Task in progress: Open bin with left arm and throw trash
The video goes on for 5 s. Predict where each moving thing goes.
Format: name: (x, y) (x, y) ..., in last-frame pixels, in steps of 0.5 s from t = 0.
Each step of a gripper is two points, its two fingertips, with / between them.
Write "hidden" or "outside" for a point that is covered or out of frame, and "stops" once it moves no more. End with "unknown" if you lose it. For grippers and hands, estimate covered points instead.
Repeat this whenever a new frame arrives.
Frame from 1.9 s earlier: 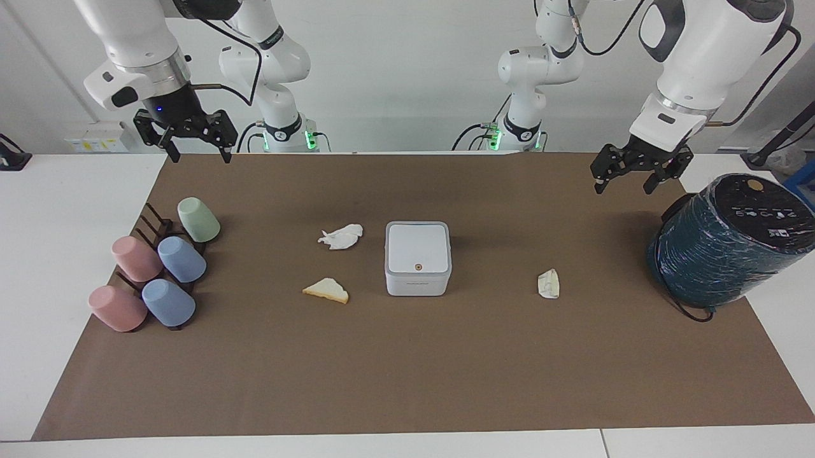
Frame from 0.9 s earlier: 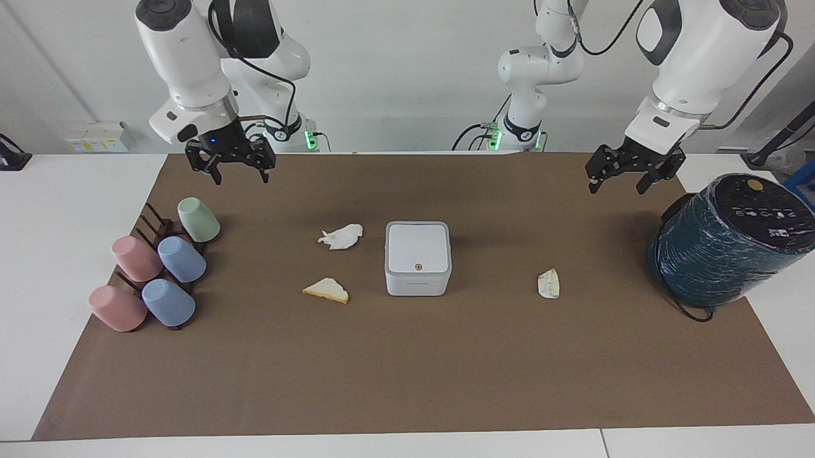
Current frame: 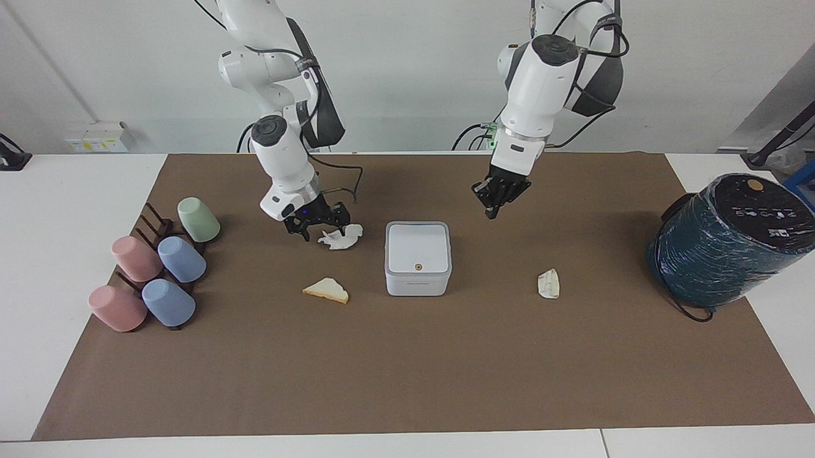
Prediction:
crumpled white tissue: (341, 237) (341, 237) (339, 239) (327, 227) (295, 207) (288, 200) (301, 205) (349, 227) (403, 245) (418, 256) (427, 267)
robot's left gripper: (491, 217)/(491, 217) (456, 241)/(456, 241) (433, 246)/(433, 246) (421, 256)/(422, 256) (421, 256)/(421, 256) (421, 256)/(421, 256) (467, 250)/(468, 250) (538, 262)/(540, 261) (533, 275)/(557, 269) (531, 281)/(559, 275) (530, 285)/(556, 280)
robot's right gripper: (310, 239)/(342, 235) (322, 242)/(351, 236) (334, 243)/(341, 241) (326, 231)/(328, 231) (291, 208)/(293, 208) (284, 203)/(286, 203) (291, 204)/(293, 204) (348, 230)/(350, 230) (402, 250)/(404, 250) (413, 254)/(416, 254) (400, 253)/(429, 251)

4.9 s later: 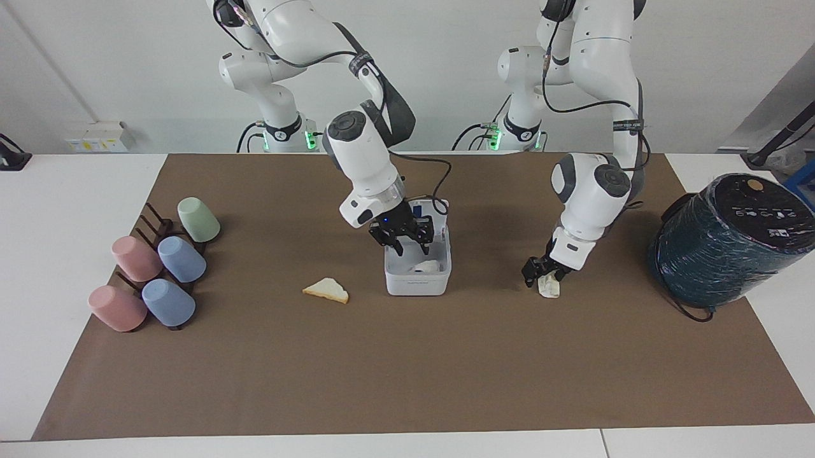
off-white paper wad: (549, 284) (546, 286) (540, 285) (495, 264) (435, 251) (405, 256) stops
piece of bread: (327, 290) (327, 290) (327, 290) (327, 290) (328, 290) (330, 291) (334, 291) (336, 282) (345, 262) (403, 256) (424, 256)
robot's left gripper: (530, 286)/(557, 280) (535, 285)/(548, 283) (543, 288)/(544, 287) (493, 259)/(494, 259) (432, 233)/(435, 233) (415, 235)/(446, 231) (489, 241)/(520, 232) (554, 209)/(588, 202) (602, 192)/(640, 188) (613, 185)/(655, 183) (593, 184)/(637, 183)
robot's right gripper: (404, 254)/(425, 253) (389, 247)/(426, 243) (315, 258)/(354, 250) (304, 284)/(338, 266) (314, 295)/(342, 274) (319, 309)/(345, 286) (330, 305)/(343, 294) (334, 292)/(339, 288) (341, 267)/(347, 265) (402, 259)/(408, 257) (423, 260)/(429, 257)

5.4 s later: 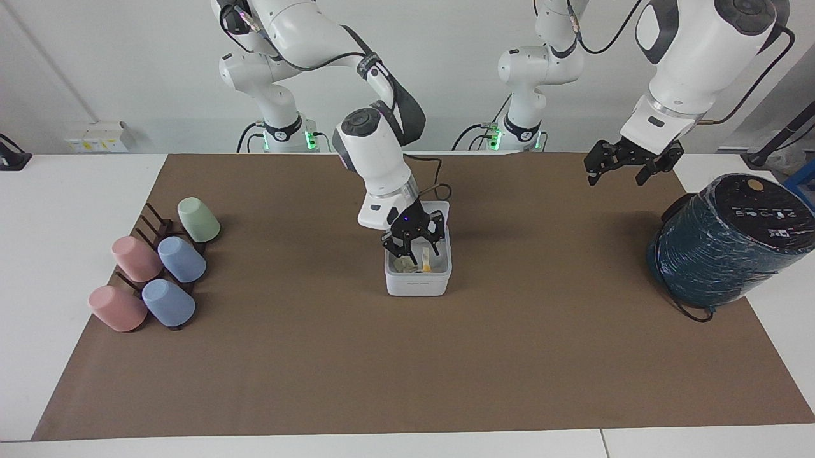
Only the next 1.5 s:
robot's right gripper: (417, 262)/(435, 255) (397, 266)/(434, 252) (301, 272)/(345, 265) (216, 222)/(265, 223)

